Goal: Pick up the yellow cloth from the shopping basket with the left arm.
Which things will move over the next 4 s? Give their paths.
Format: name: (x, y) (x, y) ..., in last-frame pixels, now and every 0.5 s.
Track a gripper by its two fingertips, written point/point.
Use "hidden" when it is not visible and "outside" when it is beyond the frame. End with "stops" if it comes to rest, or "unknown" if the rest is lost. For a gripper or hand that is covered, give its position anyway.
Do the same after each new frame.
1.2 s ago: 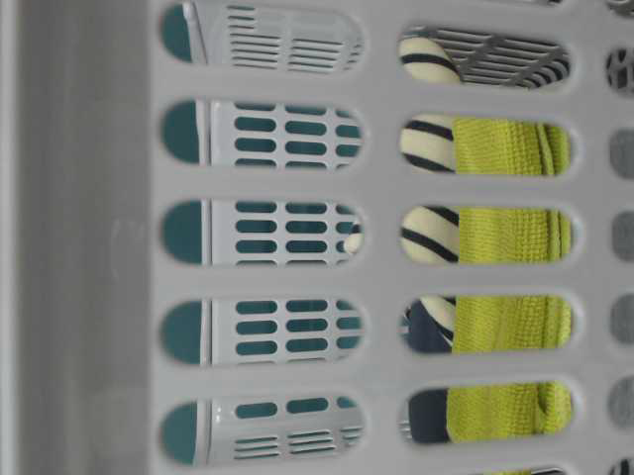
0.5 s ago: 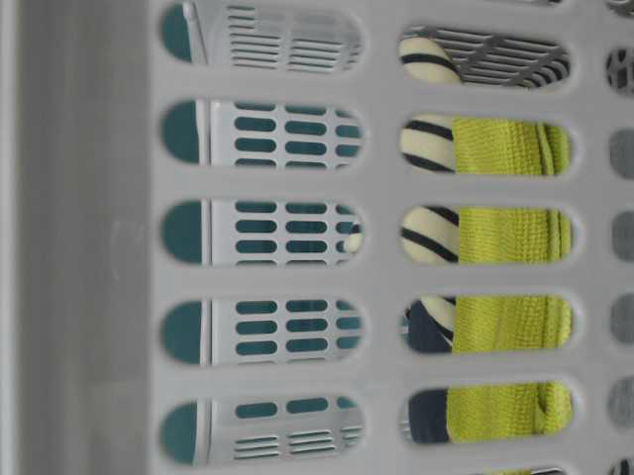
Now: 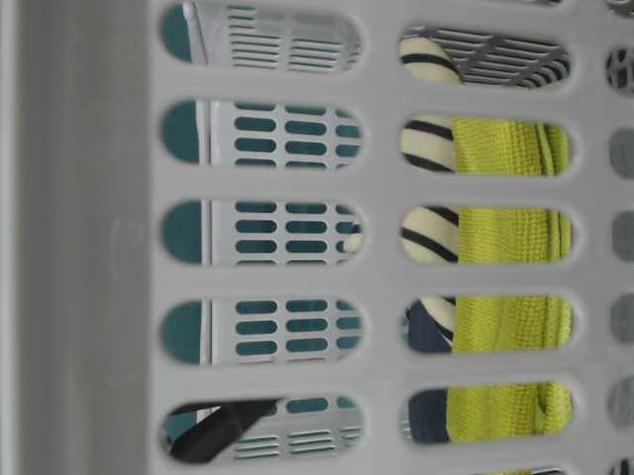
black robot gripper: (309, 378)/(302, 388) (390, 307)/(378, 325) (487, 262)/(470, 287) (563, 251)/(543, 283) outside outside outside outside outside

